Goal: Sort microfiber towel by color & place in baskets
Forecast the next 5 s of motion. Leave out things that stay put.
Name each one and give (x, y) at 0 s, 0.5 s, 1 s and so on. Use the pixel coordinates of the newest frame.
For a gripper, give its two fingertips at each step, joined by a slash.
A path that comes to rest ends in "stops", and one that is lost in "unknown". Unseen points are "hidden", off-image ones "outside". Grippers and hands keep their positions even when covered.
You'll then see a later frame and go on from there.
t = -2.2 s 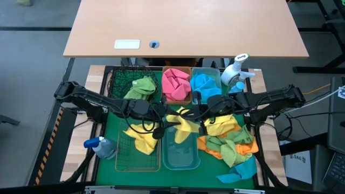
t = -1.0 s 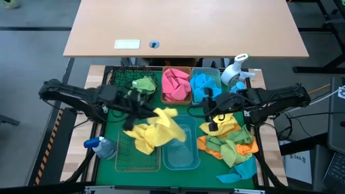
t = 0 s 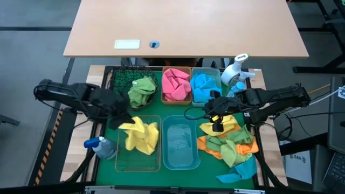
light green towel: (233, 153) (233, 153) (233, 153) (233, 153) (233, 153) (233, 153) (233, 153) (233, 153) (235, 146) (229, 137) (208, 130)
robot's left gripper: (134, 122)/(134, 122) (142, 127)/(143, 129) (145, 129)/(146, 133) (141, 132)/(142, 136) (143, 130)/(143, 134) (143, 130)/(143, 133) (143, 130)/(144, 133) (140, 129)/(140, 132) (153, 123)/(153, 127) (167, 117)/(166, 122) (175, 111)/(174, 120)
robot's right gripper: (203, 118)/(203, 111) (204, 118)/(204, 111) (210, 118)/(210, 111) (214, 130)/(214, 124) (220, 141)/(221, 135) (224, 145)/(226, 138) (226, 143)/(228, 138) (228, 140)/(228, 139) (223, 132)/(223, 132) (210, 113)/(210, 113) (196, 106)/(196, 106)

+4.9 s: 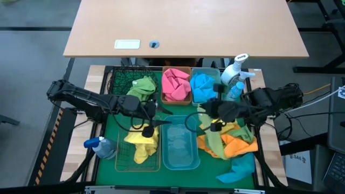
light green towel: (212, 132) (199, 124) (192, 120) (186, 117) (175, 104) (149, 82) (132, 80) (128, 91) (129, 94) stops
robot's left gripper: (173, 115)/(172, 122) (184, 105)/(184, 115) (191, 108)/(190, 118) (190, 111)/(190, 112) (182, 98)/(182, 98) (148, 66)/(148, 66) (133, 69)/(133, 69) (134, 79)/(134, 79) (135, 78)/(138, 80) (135, 81)/(138, 83) (123, 94)/(126, 95)
robot's right gripper: (200, 106)/(200, 106) (190, 103)/(190, 103) (179, 103)/(179, 102) (179, 104)/(180, 103) (189, 107)/(190, 99) (209, 126)/(208, 118) (219, 141)/(219, 134) (229, 149)/(230, 142) (231, 149)/(232, 142) (235, 148)/(235, 142) (235, 145)/(235, 145)

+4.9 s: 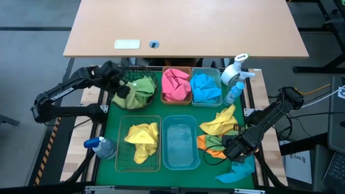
orange towel: (228, 148) (228, 148) (228, 148) (227, 148) (227, 148) (227, 148) (226, 148) (226, 147) (224, 144) (210, 141) (200, 145)
robot's left gripper: (127, 92)/(130, 93) (123, 84)/(127, 85) (138, 93)/(141, 93) (131, 94)/(135, 93) (127, 92)/(130, 92) (125, 92)/(130, 93) (124, 85)/(130, 85) (135, 67)/(140, 66) (153, 64)/(156, 68) (159, 77)/(160, 83) (160, 85)/(161, 92)
robot's right gripper: (235, 145)/(235, 145) (235, 145)/(235, 145) (233, 147)/(233, 147) (233, 147)/(233, 146) (232, 147)/(232, 147) (232, 147)/(232, 147) (233, 148)/(233, 147) (233, 148)/(233, 148) (229, 144)/(229, 143) (220, 123)/(220, 123) (223, 106)/(223, 106)

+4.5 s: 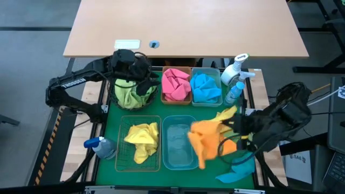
orange towel: (210, 141) (200, 145) (191, 149) (185, 152) (184, 154) (183, 156) (182, 155) (180, 151) (180, 148) stops
robot's left gripper: (159, 77)/(160, 83) (160, 85)/(161, 92) (160, 87)/(161, 94) (161, 87)/(161, 94) (161, 87)/(161, 94) (161, 87)/(161, 94) (161, 87)/(161, 94) (161, 87)/(161, 94) (161, 87)/(161, 94) (169, 98)/(169, 105) (173, 107)/(172, 114)
robot's right gripper: (220, 123)/(220, 123) (223, 106)/(223, 106) (211, 124)/(211, 124) (188, 135)/(188, 135) (185, 111)/(185, 110) (184, 143)/(184, 143) (185, 144)/(185, 144) (180, 131)/(180, 131) (185, 132)/(183, 123) (210, 129)/(208, 120) (220, 125)/(219, 117)

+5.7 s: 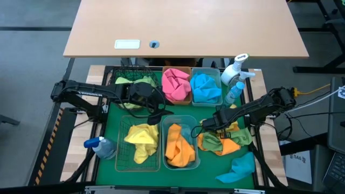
yellow towel: (220, 122) (216, 118) (197, 111) (184, 111) (183, 112) (182, 110) (181, 108) (155, 125) (141, 138) stops
robot's left gripper: (174, 106)/(173, 113) (174, 105)/(173, 112) (175, 104)/(175, 111) (177, 105)/(175, 114) (182, 106)/(181, 115) (183, 107)/(183, 111) (181, 109)/(181, 111) (154, 124)/(153, 125) (137, 135)/(137, 137) (138, 132)/(139, 136) (137, 134)/(137, 140)
robot's right gripper: (222, 122)/(222, 122) (221, 117)/(221, 117) (203, 109)/(203, 109) (188, 110)/(188, 109) (181, 111)/(181, 110) (179, 110)/(179, 110) (179, 112)/(179, 107) (188, 114)/(188, 106) (197, 121)/(196, 114) (197, 121)/(197, 114) (203, 127)/(202, 121)

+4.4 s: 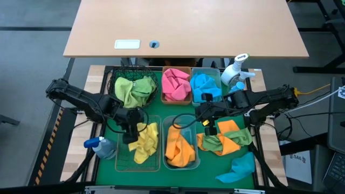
robot's left gripper: (138, 132)/(139, 135) (135, 134)/(136, 140) (139, 133)/(139, 139) (144, 123)/(146, 129) (139, 126)/(141, 132) (138, 128)/(141, 135) (131, 132)/(134, 139) (142, 133)/(144, 140) (153, 134)/(154, 141) (159, 127)/(161, 134) (160, 125)/(161, 133)
robot's right gripper: (197, 121)/(197, 114) (202, 127)/(201, 120) (206, 129)/(205, 123) (206, 129)/(205, 123) (206, 129)/(205, 123) (206, 129)/(205, 123) (206, 129)/(205, 123) (210, 137)/(209, 131) (214, 144)/(213, 138) (212, 145)/(212, 139) (213, 140)/(213, 139)

